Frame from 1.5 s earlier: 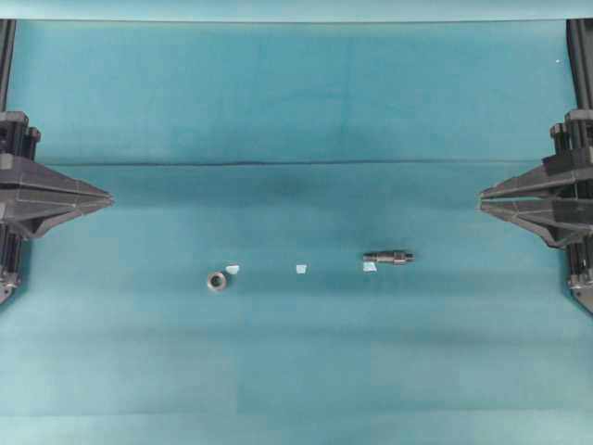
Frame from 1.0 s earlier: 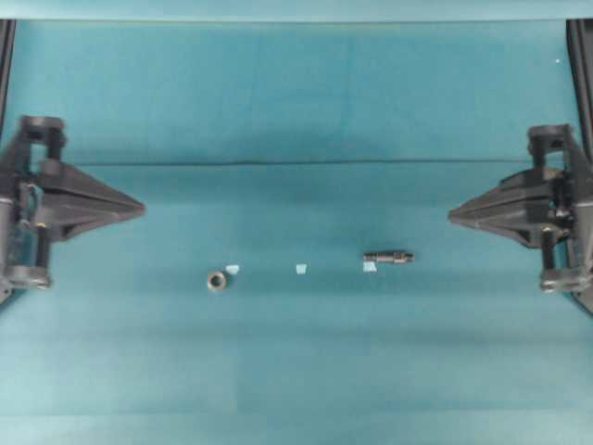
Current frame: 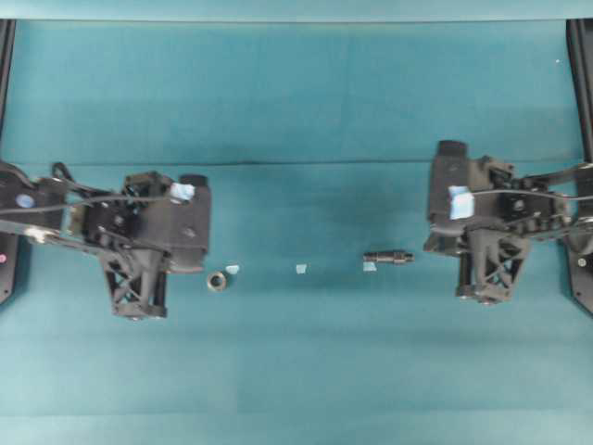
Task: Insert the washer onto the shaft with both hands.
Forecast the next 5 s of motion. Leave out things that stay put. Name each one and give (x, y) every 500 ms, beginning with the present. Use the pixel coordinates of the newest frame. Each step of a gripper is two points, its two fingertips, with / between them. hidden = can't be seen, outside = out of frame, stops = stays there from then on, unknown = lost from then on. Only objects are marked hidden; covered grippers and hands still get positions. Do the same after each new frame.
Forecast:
left gripper: (197, 255)/(196, 270) (200, 256)/(198, 277) (203, 256)/(200, 285) (208, 258)/(205, 291) (215, 260)/(212, 294) (219, 262)/(216, 297) (220, 263)/(217, 299) (221, 263)/(218, 299) stops
right gripper: (424, 239)/(424, 248) (415, 240)/(415, 257) (406, 241)/(407, 266) (398, 241)/(399, 272) (392, 242)/(393, 275) (391, 242)/(392, 276) (395, 242)/(395, 276) (396, 242)/(397, 276) (396, 242)/(397, 276) (396, 242)/(397, 276) (396, 246)/(397, 271)

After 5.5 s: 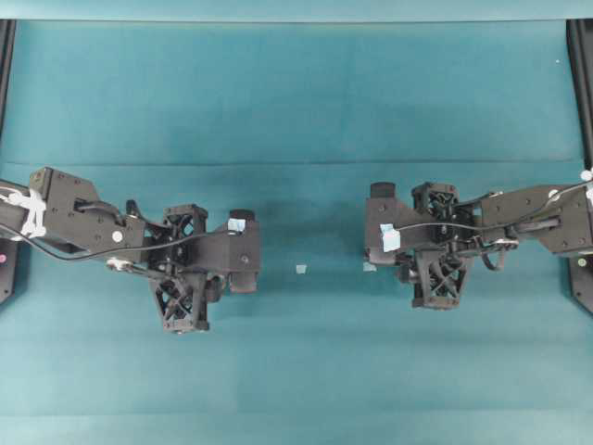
metal washer: (216, 281) (216, 281) (216, 281) hidden hidden (241, 275) (250, 274) (257, 273) (264, 273) (280, 274) (293, 276)
dark metal shaft: (388, 256) (388, 256) (386, 252) (387, 247) (387, 247) (385, 255) (381, 261) (377, 267) (373, 271) (364, 271) (357, 274)
left gripper: (220, 273)/(218, 290) (220, 273)/(218, 290) (220, 273)/(218, 290) (224, 273)/(222, 291) (232, 272)/(230, 290) (244, 267)/(242, 286) (256, 265)/(255, 284) (263, 264)/(262, 284) (270, 264)/(269, 284) (286, 264)/(285, 285) (299, 265)/(298, 286)
right gripper: (396, 250)/(397, 266) (396, 250)/(397, 266) (392, 247)/(393, 261) (392, 241)/(393, 256) (391, 241)/(392, 255) (388, 249)/(389, 263) (384, 254)/(384, 270) (379, 259)/(379, 276) (375, 263)/(375, 281) (367, 264)/(368, 281) (359, 267)/(360, 284)

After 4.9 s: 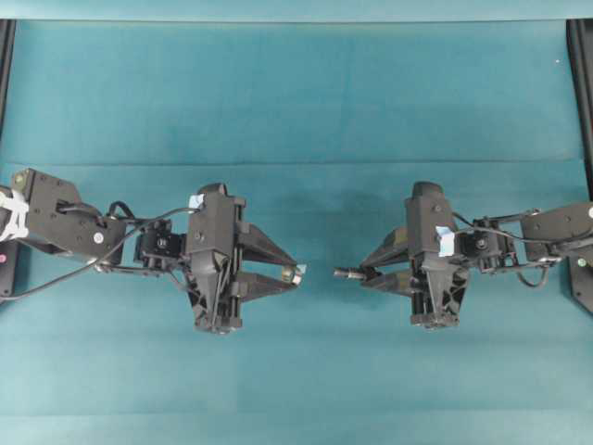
metal washer: (292, 275) (297, 276) (303, 277) (308, 278) (314, 280) (321, 281) (329, 283) stops
dark metal shaft: (359, 273) (350, 277) (342, 280) (338, 282) (336, 282) (334, 282) stops
left gripper: (297, 265)/(296, 286) (303, 266)/(302, 286) (308, 267)/(307, 287) (314, 268)/(313, 288) (321, 269)/(320, 290) (327, 270)/(326, 291) (334, 272)/(333, 293) (339, 274)/(337, 294) (340, 274)/(338, 295) (342, 267)/(339, 297) (339, 253)/(335, 298)
right gripper: (360, 266)/(361, 284) (354, 269)/(354, 287) (347, 272)/(347, 290) (343, 273)/(343, 291) (341, 273)/(341, 292) (339, 273)/(339, 292) (336, 273)/(336, 293) stops

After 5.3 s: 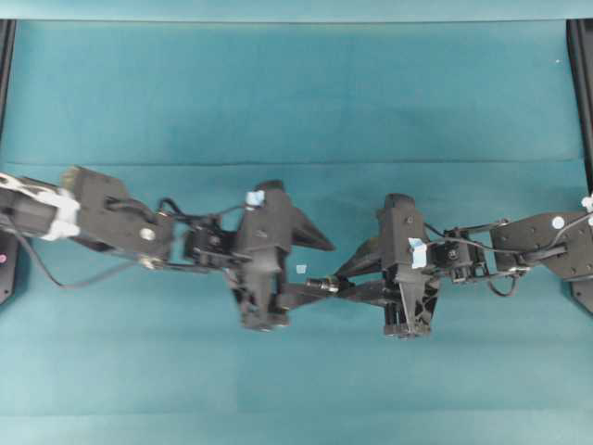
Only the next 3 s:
left gripper: (335, 248)/(330, 296) (286, 249)/(283, 296) (257, 251)/(255, 296) (248, 251)/(246, 297) stops

